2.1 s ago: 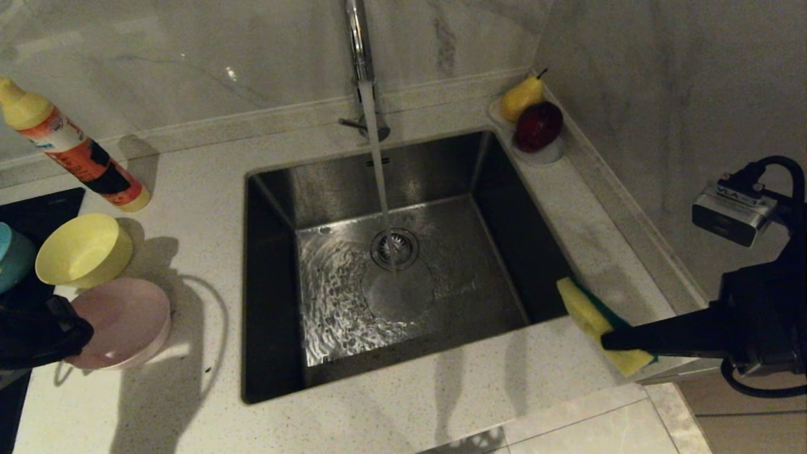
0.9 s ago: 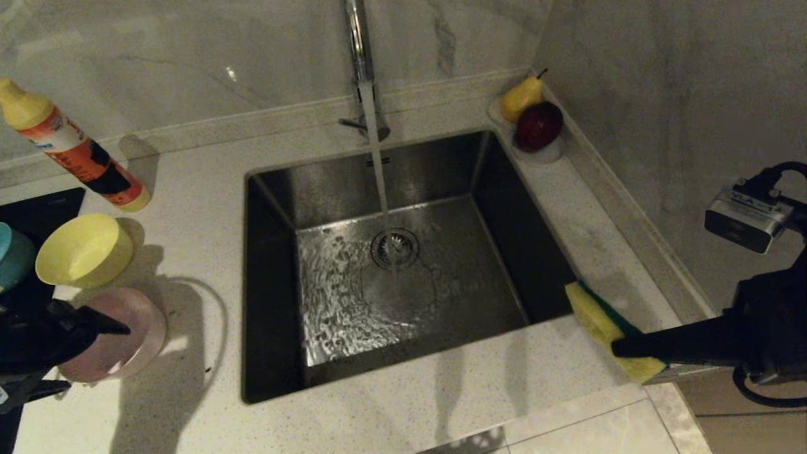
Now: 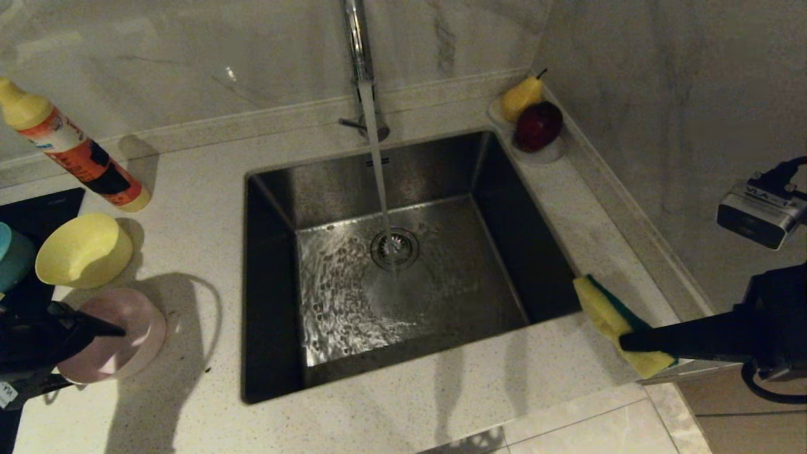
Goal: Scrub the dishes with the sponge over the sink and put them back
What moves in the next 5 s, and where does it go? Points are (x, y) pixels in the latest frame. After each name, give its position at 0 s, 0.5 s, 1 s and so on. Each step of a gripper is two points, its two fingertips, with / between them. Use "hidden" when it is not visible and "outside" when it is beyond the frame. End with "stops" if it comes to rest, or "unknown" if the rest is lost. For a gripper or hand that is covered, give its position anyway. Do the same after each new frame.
pink bowl: (111, 334) (119, 320) (116, 300) (180, 261) (267, 231) (349, 226) (366, 236) (372, 233) (379, 241) (364, 232) (323, 196)
robot's left gripper: (75, 380)/(117, 333) (97, 358)/(98, 357) (77, 338)/(78, 337) (123, 281)/(124, 280) (252, 255)/(253, 255) (324, 248)/(325, 247) (341, 257)/(341, 256) (344, 252)/(345, 251) (350, 257)/(350, 257) (337, 254)/(338, 253) (279, 206)/(280, 205)
robot's right gripper: (621, 353)/(622, 354) (624, 352)/(625, 352) (622, 353)/(623, 354) (619, 352)/(619, 353) (627, 357)/(627, 358) (621, 359)/(621, 360) (614, 360)/(614, 360) (614, 365)/(614, 366) (605, 361)/(605, 361) (610, 362)/(610, 362) (615, 363)/(616, 363)

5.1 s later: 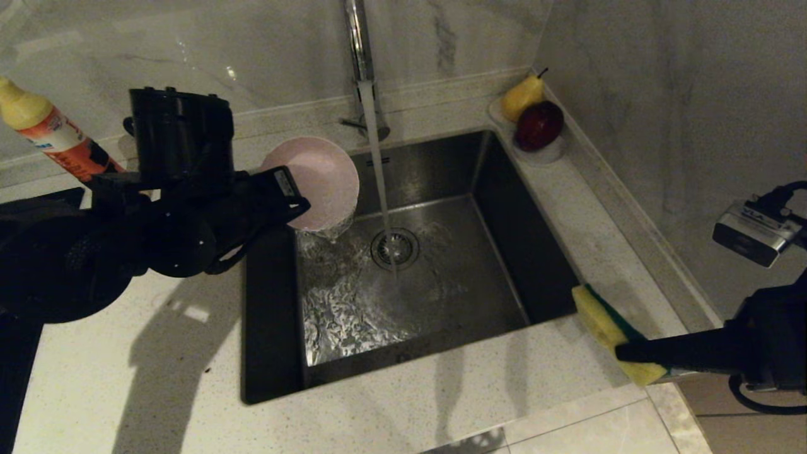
pink bowl: (310, 184) (284, 127) (267, 120) (273, 133) (295, 178) (335, 254) (375, 284) (392, 289) (393, 290) (389, 288) (383, 299)
yellow and green sponge: (620, 334) (629, 339) (626, 344) (626, 340) (630, 323) (588, 315) (509, 332) (450, 348) (418, 354) (399, 337) (391, 318)
robot's left gripper: (273, 192)/(274, 191) (247, 131)/(248, 131) (228, 116)/(230, 116) (238, 131)/(240, 131) (260, 173)/(261, 172) (303, 267)/(304, 266) (341, 283)/(342, 283) (353, 294)/(354, 293) (353, 290)/(354, 290) (351, 287)/(352, 286) (346, 294)/(347, 294)
robot's right gripper: (617, 363)/(617, 363) (626, 368)/(626, 368) (621, 372)/(621, 372) (623, 379)/(623, 380) (639, 352)/(638, 352) (603, 345)/(602, 345) (498, 377)/(499, 377) (446, 399)/(447, 399) (407, 394)/(408, 394) (388, 374)/(389, 374) (379, 351)/(380, 351)

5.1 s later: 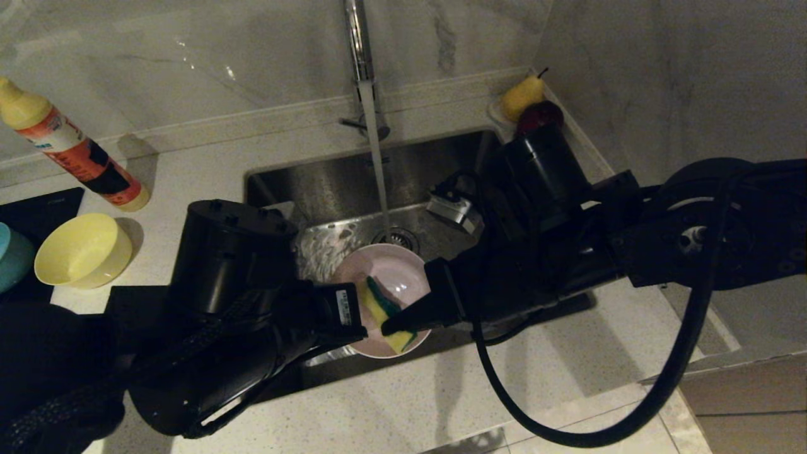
pink bowl: (382, 300) (373, 295) (367, 297) (362, 301) (358, 292) (356, 291) (355, 301) (353, 305) (352, 298) (351, 291) (346, 292)
yellow and green sponge: (390, 315) (375, 319) (380, 307) (388, 285) (380, 315) (364, 324) (361, 300) (373, 288) (379, 305) (377, 320) (376, 309)
robot's left gripper: (344, 296)/(345, 296) (334, 290)/(335, 289) (328, 293)/(329, 293) (322, 297)/(323, 296) (320, 287)/(321, 287) (320, 288)/(321, 288) (316, 296)/(317, 296) (311, 301)/(313, 301) (312, 295)/(314, 295) stops
robot's right gripper: (376, 344)/(377, 344) (360, 346)/(361, 346) (365, 333)/(366, 333) (377, 308)/(378, 309) (372, 347)/(373, 347) (343, 368)/(344, 368) (343, 320)/(344, 320) (354, 299)/(355, 300) (377, 332)/(378, 332) (349, 366)/(350, 366) (321, 341)/(323, 341)

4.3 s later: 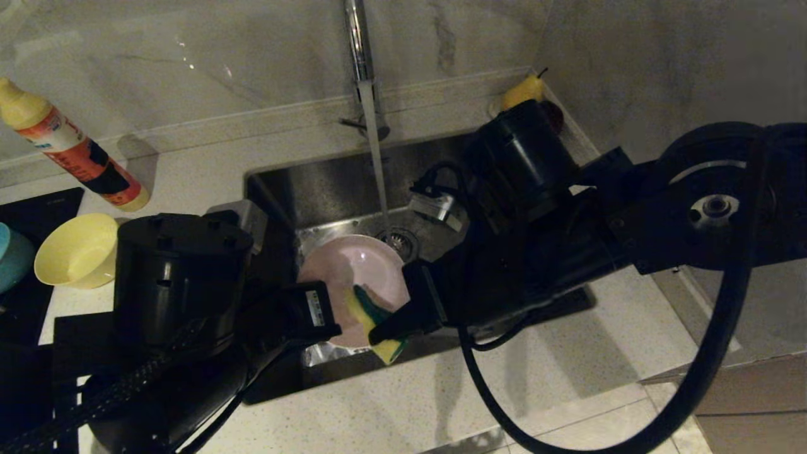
pink bowl: (353, 291) (348, 292) (342, 292) (337, 290) (336, 276) (357, 259) (368, 236) (374, 229) (380, 240) (376, 237) (339, 223)
yellow and green sponge: (377, 324) (376, 312) (375, 301) (379, 292) (431, 277) (525, 244) (581, 272) (605, 283) (601, 288) (600, 296) (607, 311)
robot's left gripper: (314, 287)/(315, 287) (316, 286)/(317, 286) (307, 294)/(308, 294) (300, 288)/(301, 288) (295, 278)/(296, 278) (327, 269)/(328, 268) (340, 246)/(341, 246) (341, 246)/(342, 246) (351, 257)/(352, 257) (347, 256)/(348, 256) (304, 247)/(305, 246)
robot's right gripper: (363, 354)/(364, 354) (328, 356)/(329, 356) (340, 306)/(341, 306) (367, 324)/(368, 324) (401, 302)/(403, 302) (528, 273)/(528, 274) (585, 299)/(585, 299) (602, 315)/(602, 315) (601, 325)/(601, 325) (594, 327)/(595, 327) (605, 347)/(605, 348)

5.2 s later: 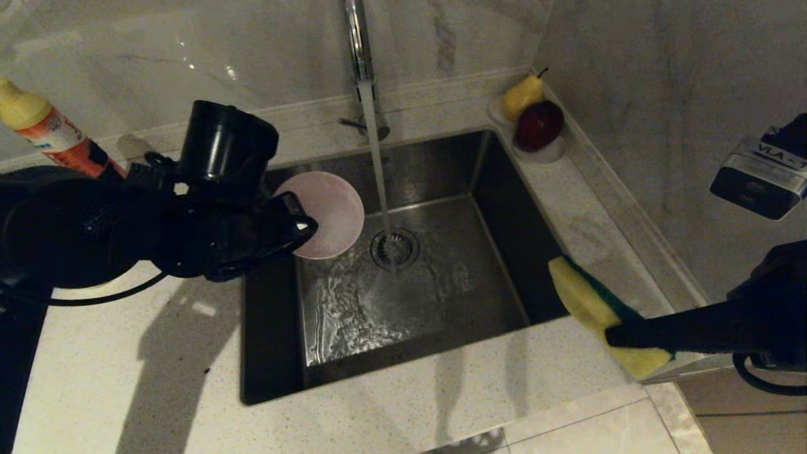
pink bowl: (319, 216) (287, 181) (263, 128) (249, 116) (236, 110) (223, 104) (215, 171) (190, 222) (154, 257) (117, 292) (110, 298)
yellow and green sponge: (610, 318) (606, 327) (603, 337) (604, 338) (606, 338) (608, 338) (618, 348) (620, 347) (616, 340) (612, 332) (615, 332)
robot's left gripper: (282, 231)/(283, 231) (247, 189)/(248, 188) (221, 130)/(223, 130) (195, 89)/(196, 89) (166, 62)/(168, 62) (172, 90)/(174, 90) (195, 164)/(196, 163) (117, 251)/(119, 250) (76, 290)/(78, 289) (79, 324)/(80, 323) (80, 336)/(84, 333)
robot's right gripper: (608, 349)/(608, 349) (605, 359)/(605, 360) (600, 368)/(600, 368) (603, 369)/(604, 369) (604, 368)/(604, 368) (605, 371)/(605, 371) (617, 382)/(617, 382) (628, 383)/(628, 383) (614, 371)/(614, 371) (608, 362)/(609, 362) (612, 361)/(613, 361)

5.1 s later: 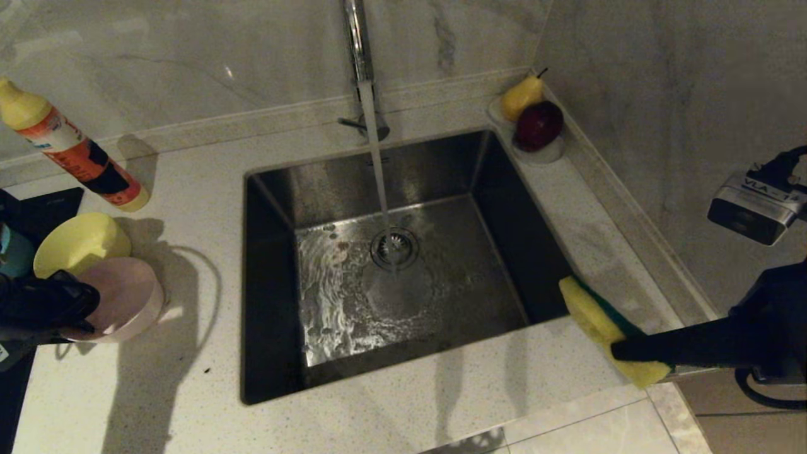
yellow and green sponge: (615, 332) (617, 334) (622, 330) (626, 329) (629, 321) (633, 321) (634, 319) (640, 299) (649, 300) (658, 325) (651, 322)
robot's left gripper: (76, 337)/(86, 329) (39, 320)/(87, 280) (29, 191)/(41, 184) (129, 111)/(130, 110) (52, 106)/(53, 106) outside outside outside stops
robot's right gripper: (613, 362)/(613, 362) (614, 365)/(615, 365) (619, 360)/(619, 360) (623, 363)/(624, 364) (623, 353)/(623, 353) (631, 349)/(631, 349) (629, 349)/(630, 350) (635, 325)/(635, 325) (645, 330)/(646, 329) (664, 363)/(665, 362) (662, 365)/(663, 365)

